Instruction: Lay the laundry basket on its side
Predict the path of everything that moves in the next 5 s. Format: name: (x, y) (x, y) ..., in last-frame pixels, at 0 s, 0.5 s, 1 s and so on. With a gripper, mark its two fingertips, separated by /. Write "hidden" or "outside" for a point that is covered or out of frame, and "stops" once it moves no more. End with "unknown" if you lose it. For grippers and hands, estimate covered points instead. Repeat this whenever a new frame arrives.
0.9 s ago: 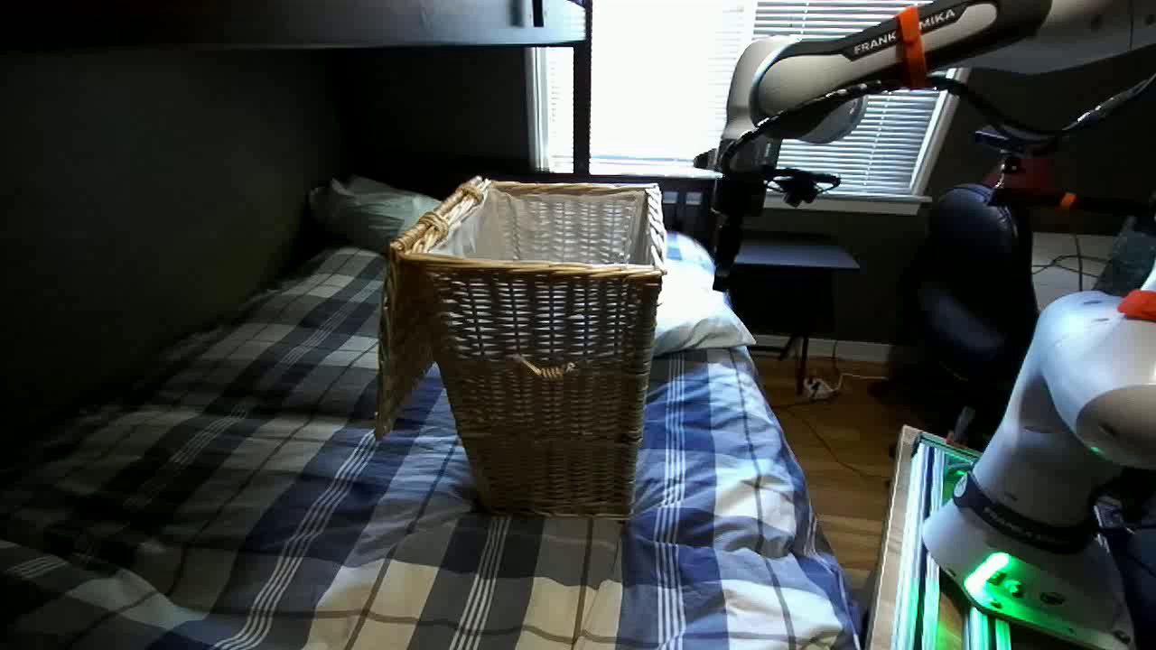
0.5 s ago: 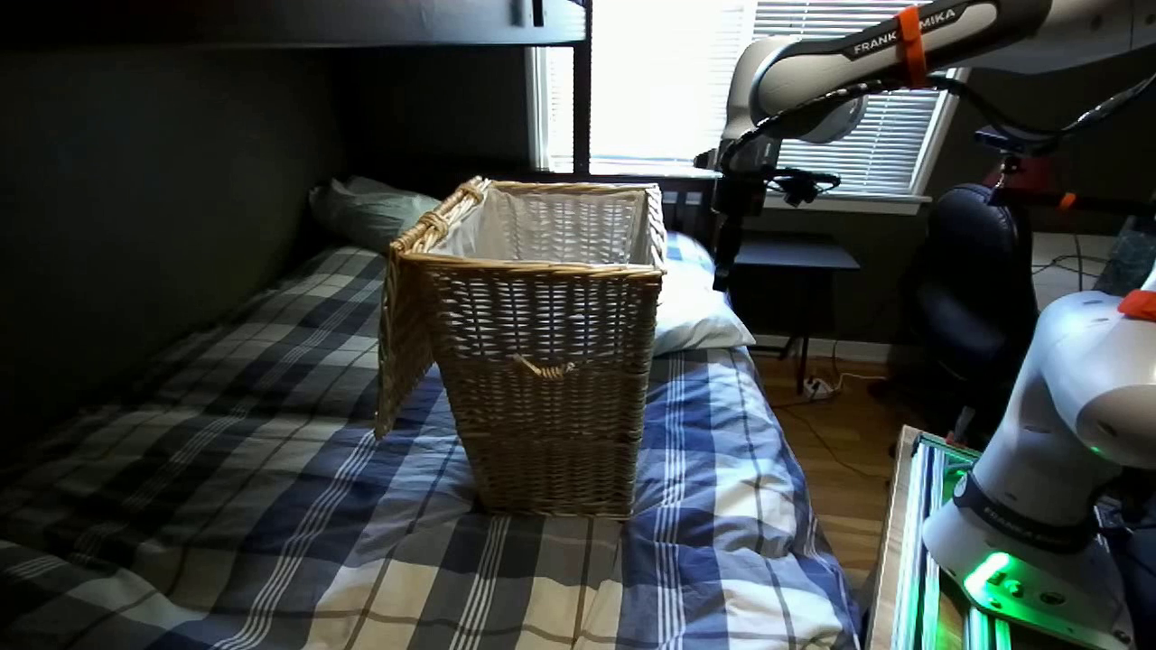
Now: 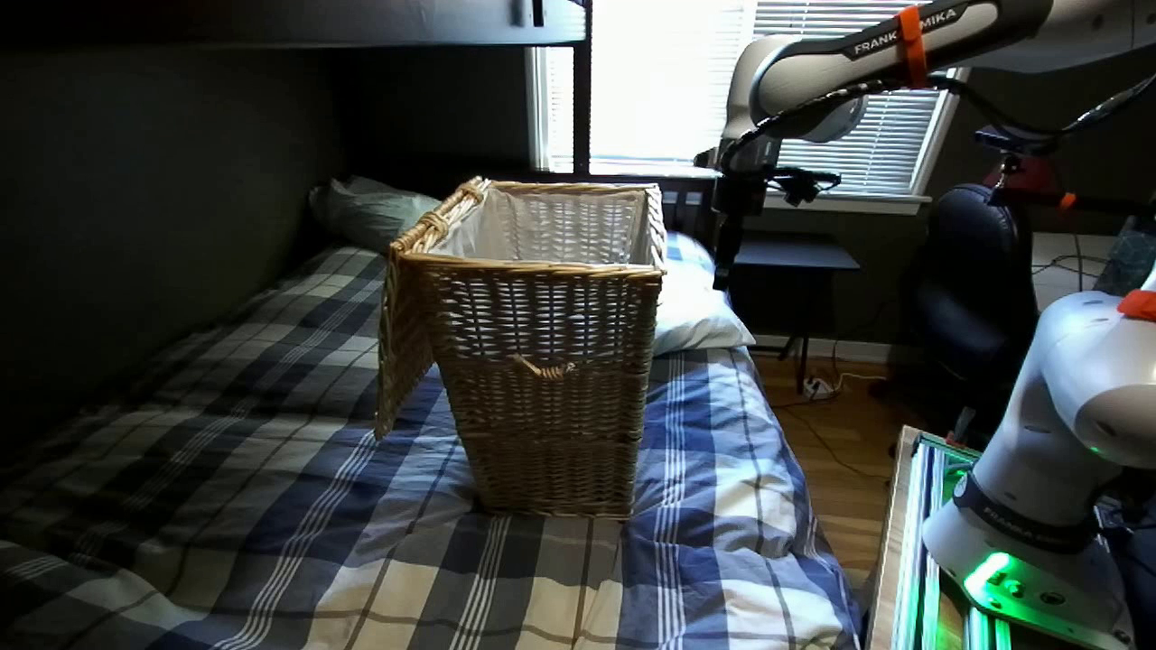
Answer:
gripper: (723, 276)/(719, 289) (743, 240)/(730, 256) (754, 203)/(723, 209) (750, 189)/(710, 187) (750, 190)/(709, 187) (739, 178)/(700, 177) (722, 157)/(698, 161) (715, 156)/(692, 160) (679, 153)/(664, 162) (663, 154)/(650, 164) (652, 157)/(642, 170)

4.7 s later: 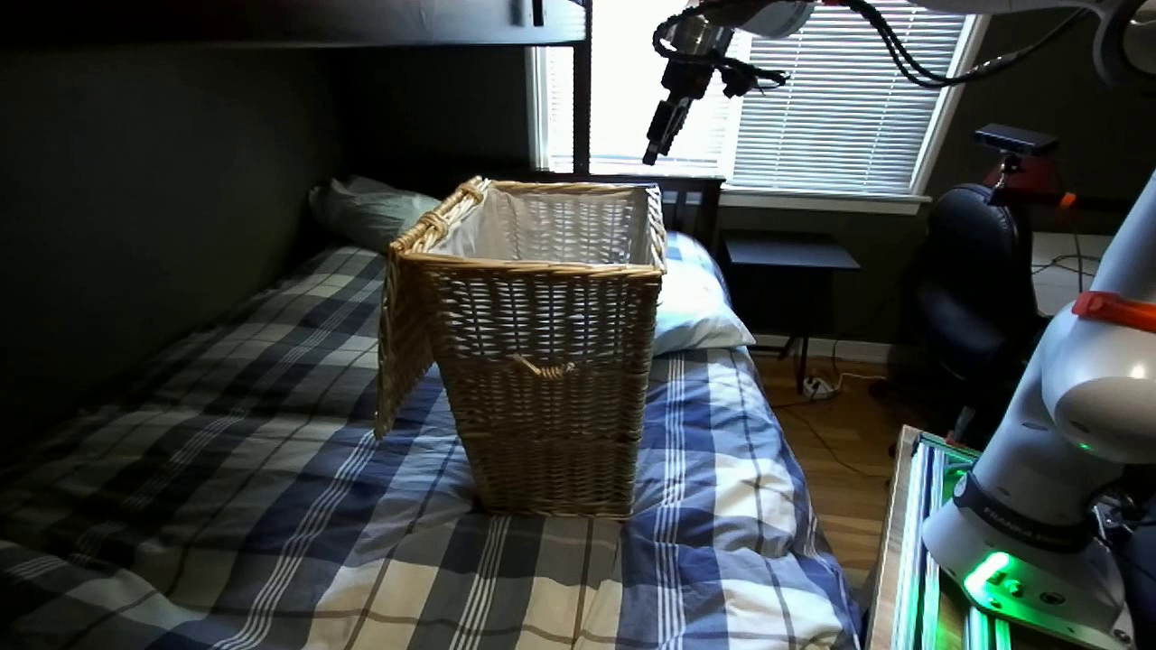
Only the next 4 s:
wicker laundry basket: (535, 347) (533, 347) (532, 348) (530, 349) (521, 356) (511, 370) (507, 402) (511, 469) (515, 535)
gripper: (663, 153)/(649, 164) (644, 161)/(636, 175) (627, 186)/(623, 197) (615, 196)/(613, 205) (606, 195)/(609, 202) (599, 203)/(612, 204) (587, 228)/(613, 217) (577, 214)/(609, 188) (590, 198)/(602, 190)

